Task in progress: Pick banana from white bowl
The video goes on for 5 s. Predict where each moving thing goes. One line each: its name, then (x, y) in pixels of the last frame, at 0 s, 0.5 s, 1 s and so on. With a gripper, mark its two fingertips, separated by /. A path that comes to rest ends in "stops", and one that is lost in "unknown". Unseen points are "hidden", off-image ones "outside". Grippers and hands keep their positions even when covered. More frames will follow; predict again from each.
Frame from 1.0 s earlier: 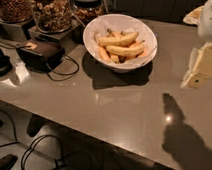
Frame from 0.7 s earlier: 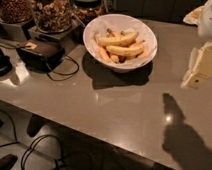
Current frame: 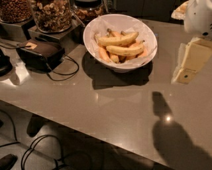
robot gripper: (178, 82)/(173, 16) (167, 73)/(165, 12) (158, 67)/(157, 17) (149, 61)/(149, 27) (144, 53)/(143, 38) (142, 53)/(142, 32) (141, 52)/(141, 29) (138, 52)/(138, 30) (136, 52)/(136, 32) (135, 53)/(135, 33) (134, 54)/(134, 35)

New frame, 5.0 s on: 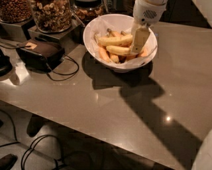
yellow banana: (126, 50) (126, 50) (126, 50) (126, 50) (126, 50) (126, 51) (127, 52) (129, 53) (131, 52) (135, 45) (136, 42)
robot gripper: (134, 54)/(134, 35) (134, 57)/(134, 37) (134, 58)/(134, 39) (135, 59)/(134, 40) (135, 61)/(135, 43) (135, 61)/(134, 45) (135, 60)/(134, 48) (135, 60)/(135, 50) (136, 59)/(136, 49) (138, 51)/(137, 42) (140, 48)/(139, 39)

